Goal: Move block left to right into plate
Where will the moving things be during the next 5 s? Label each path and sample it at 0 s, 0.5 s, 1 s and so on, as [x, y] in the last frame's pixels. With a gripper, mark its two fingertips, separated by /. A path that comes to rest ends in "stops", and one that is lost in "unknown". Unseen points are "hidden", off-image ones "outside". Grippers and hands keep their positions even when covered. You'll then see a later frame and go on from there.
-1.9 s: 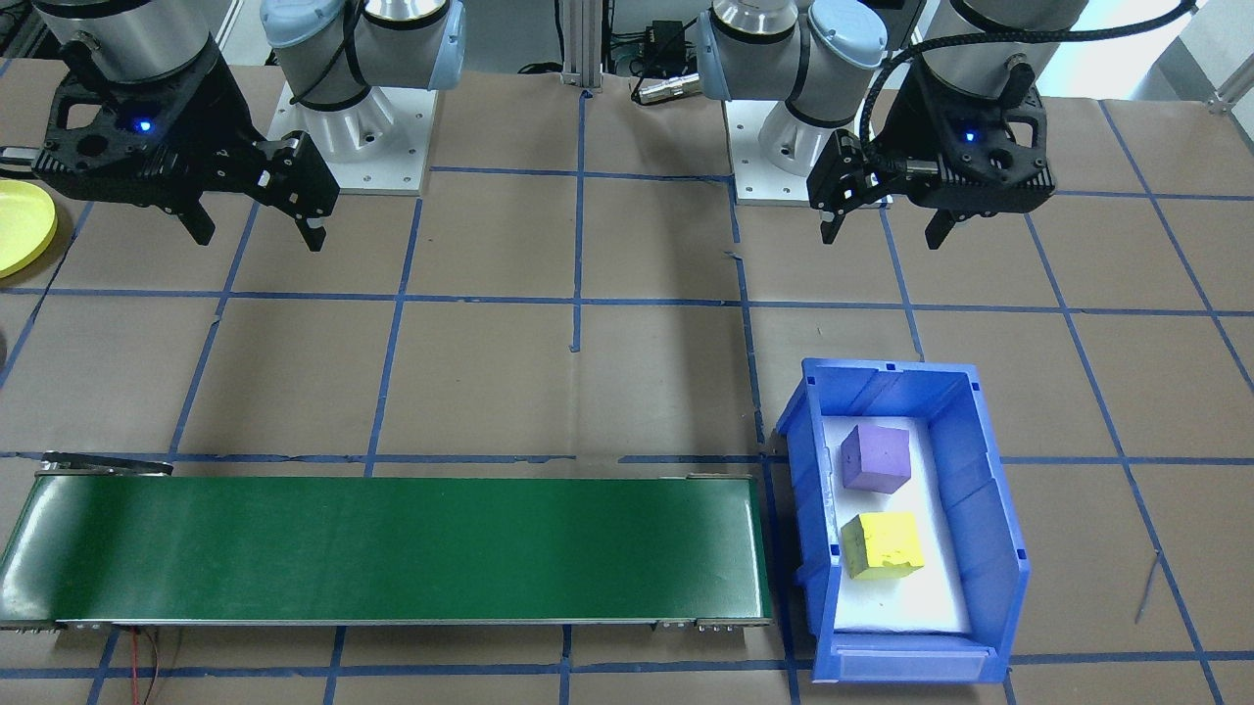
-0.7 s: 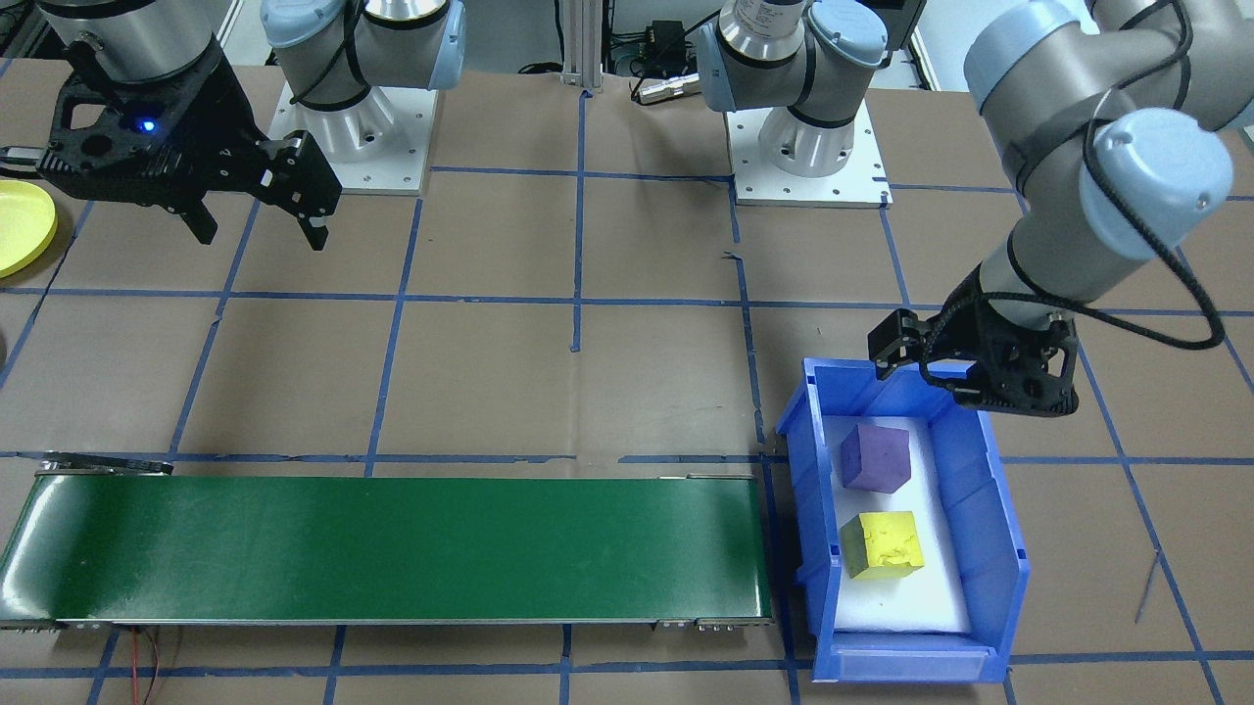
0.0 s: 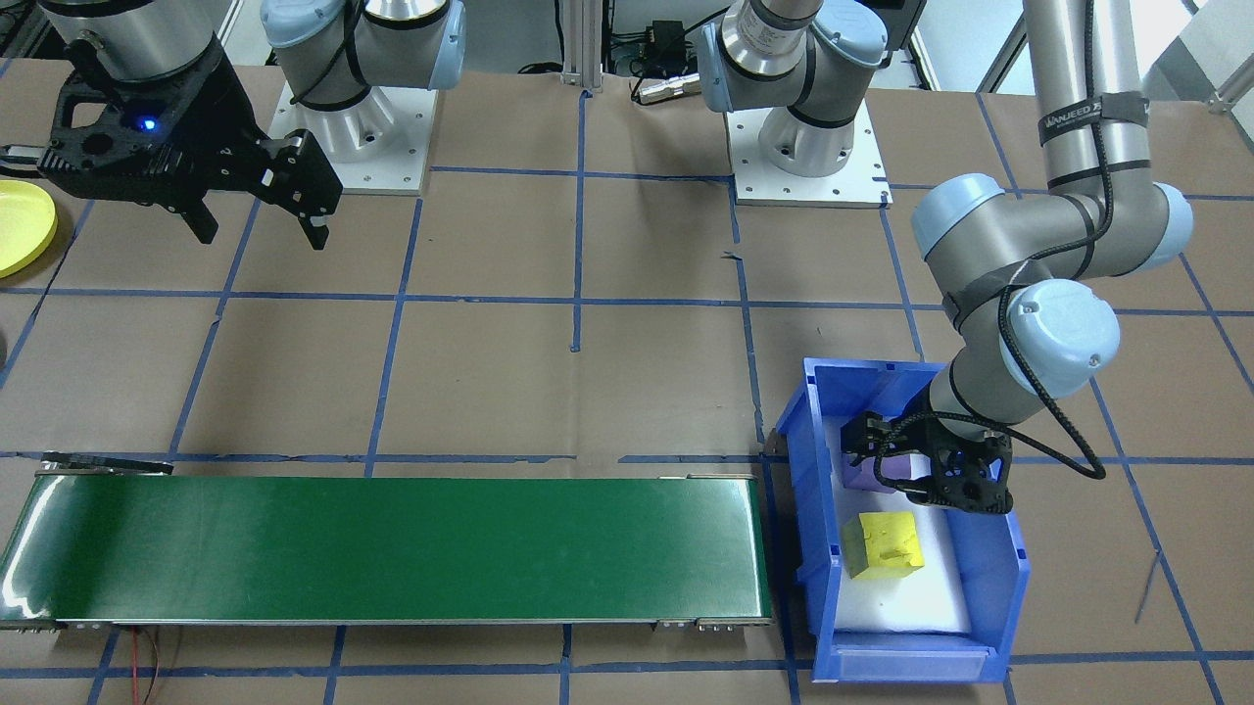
purple block: [876, 458] [910, 439] [943, 420] [904, 429] [801, 462] [750, 493] [700, 524] [664, 532] [634, 531] [604, 531] [573, 531]
right gripper: [852, 458]/[915, 464] [885, 443]/[950, 448] [917, 428]/[984, 433] [875, 435]/[943, 439] [770, 464]/[836, 468] [720, 495]/[786, 499] [670, 525]/[735, 529] [675, 491]/[757, 495] [729, 478]/[820, 482] [799, 515]/[883, 519] [866, 550]/[944, 554]

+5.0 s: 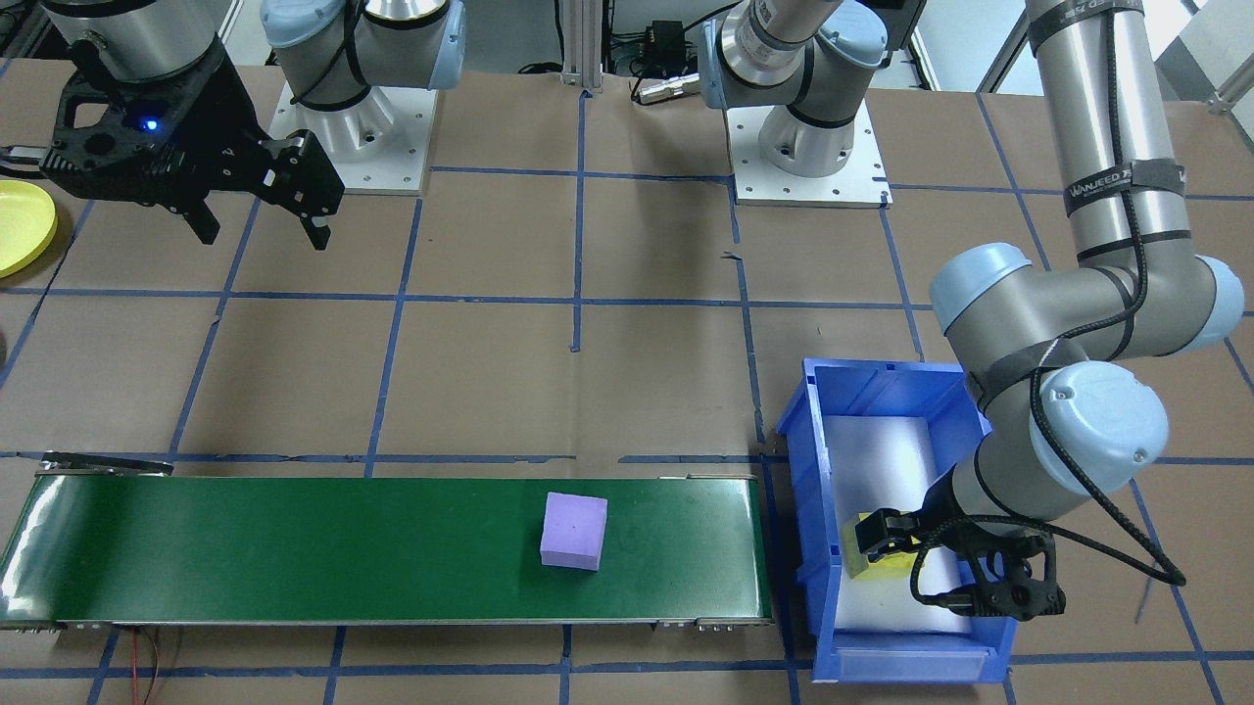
purple block: [574, 531] [542, 531] [509, 531] [480, 531] [449, 531] [419, 531] [389, 531] [357, 531] [326, 531] [297, 531] [268, 531]
yellow block: [882, 544] [888, 544] [894, 541] [895, 484] [849, 483] [780, 508] [711, 533] [686, 536] [665, 537] [636, 537] [608, 537]
left gripper: [210, 243]/[321, 249] [210, 243]/[321, 249] [210, 243]/[321, 249] [210, 243]/[321, 249] [210, 243]/[321, 249] [210, 243]/[321, 249] [210, 243]/[321, 249] [206, 247]/[318, 252] [202, 251]/[314, 256] [143, 351]/[277, 343] [83, 453]/[239, 431]
right gripper: [866, 550]/[944, 554] [867, 549]/[939, 553] [868, 544]/[935, 548] [863, 483]/[935, 487] [815, 481]/[886, 485] [745, 507]/[816, 511] [676, 532]/[745, 536] [697, 487]/[776, 491] [726, 436]/[816, 440] [772, 350]/[868, 352] [817, 263]/[920, 263]

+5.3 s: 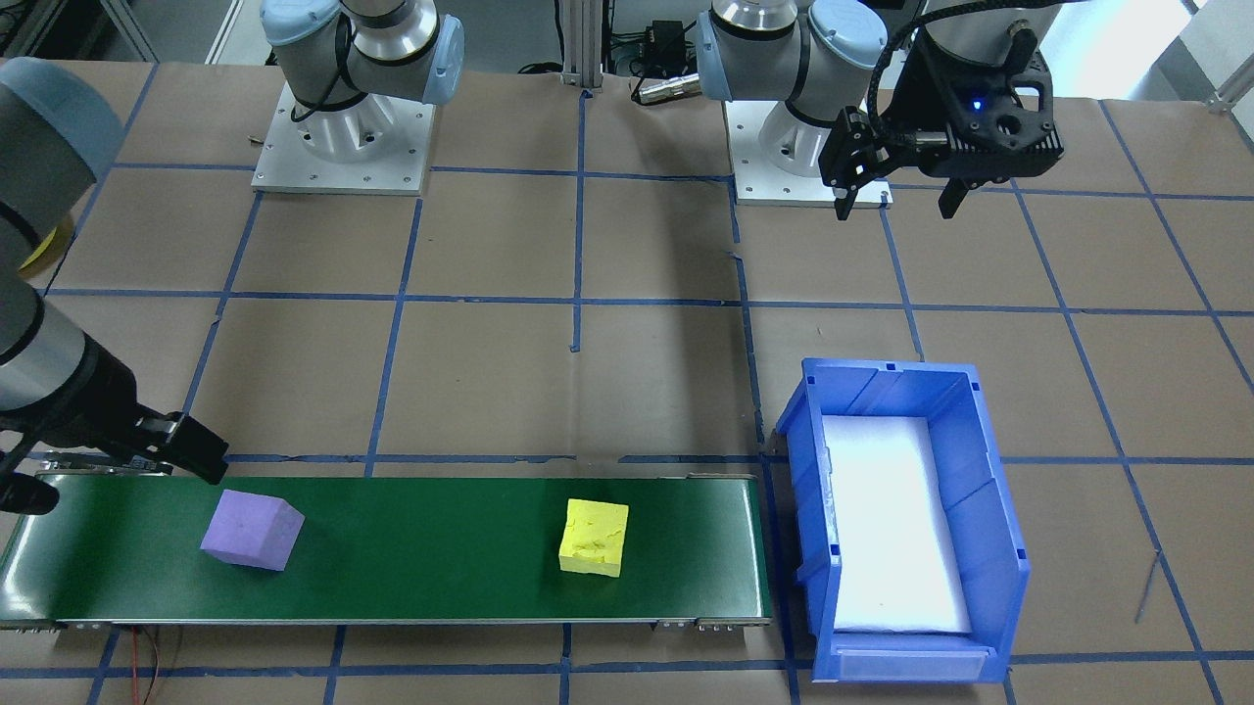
purple block: [253, 531] [221, 531] [188, 531] [156, 531] hidden hidden hidden hidden hidden hidden hidden
yellow block: [594, 537] [562, 537] [531, 537] [499, 537] [468, 537] [436, 537] [405, 537] [375, 537] [343, 537] [312, 537] [280, 537]
left gripper: [53, 505]/[219, 476] [82, 519]/[208, 492] [111, 534]/[198, 508] [140, 548]/[187, 524] outside outside outside outside outside outside outside
right gripper: [841, 219]/[946, 217] [840, 225]/[946, 223] [839, 231]/[945, 229] [839, 237]/[944, 235] [846, 239]/[951, 236] [854, 242]/[958, 238] [859, 244]/[963, 239] stops

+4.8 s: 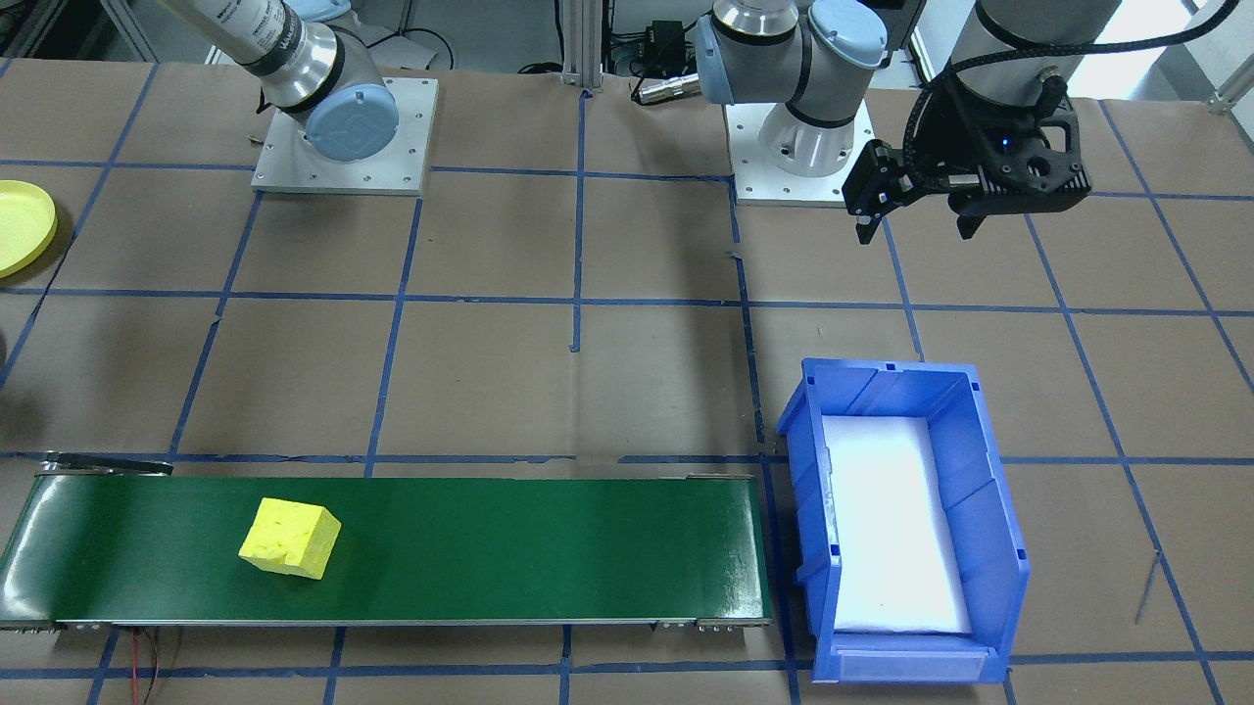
yellow block: [290, 537] [258, 537] [225, 537] [191, 537] [157, 537] [127, 537] [79, 504] [25, 459] hidden hidden hidden
left gripper: outside outside [2, 491]/[29, 461] [32, 522]/[87, 509] [64, 548]/[139, 550] [100, 545]/[155, 547] [73, 513]/[111, 511] [23, 470]/[46, 463] outside outside outside

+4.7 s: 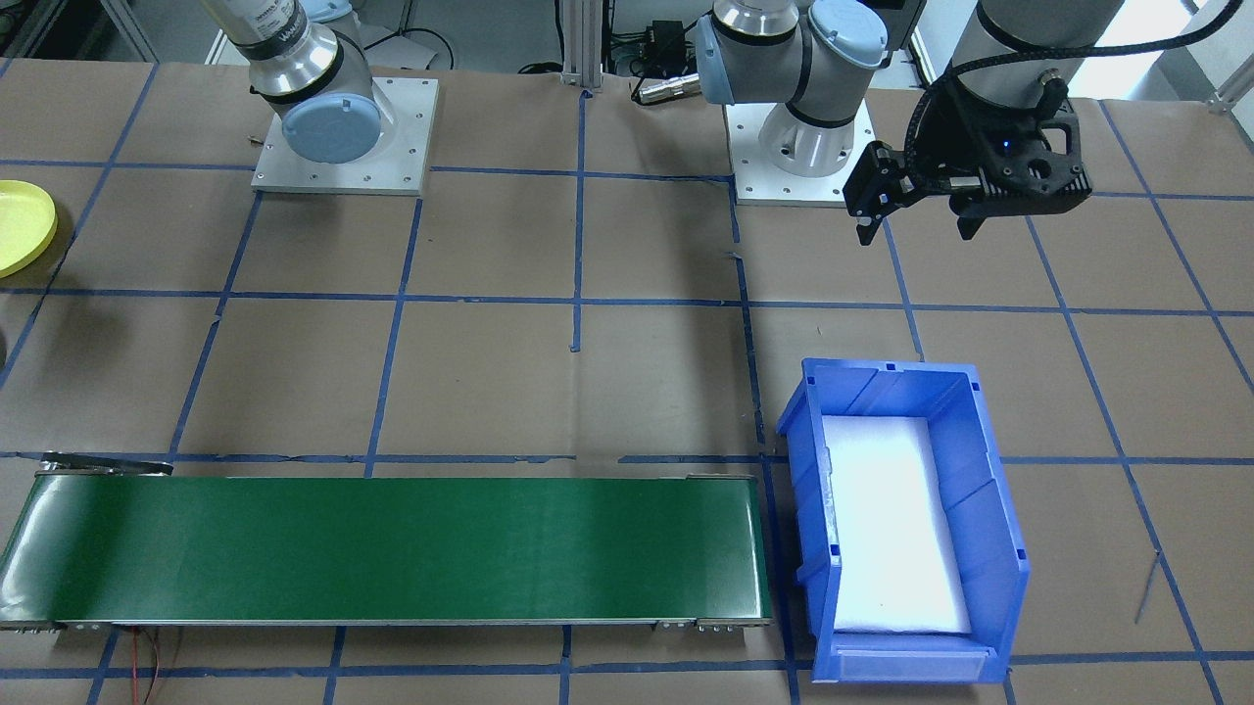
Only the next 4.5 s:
left gripper: outside outside outside outside outside outside outside [207, 253]/[322, 265] [250, 262]/[358, 276] [244, 261]/[352, 276]

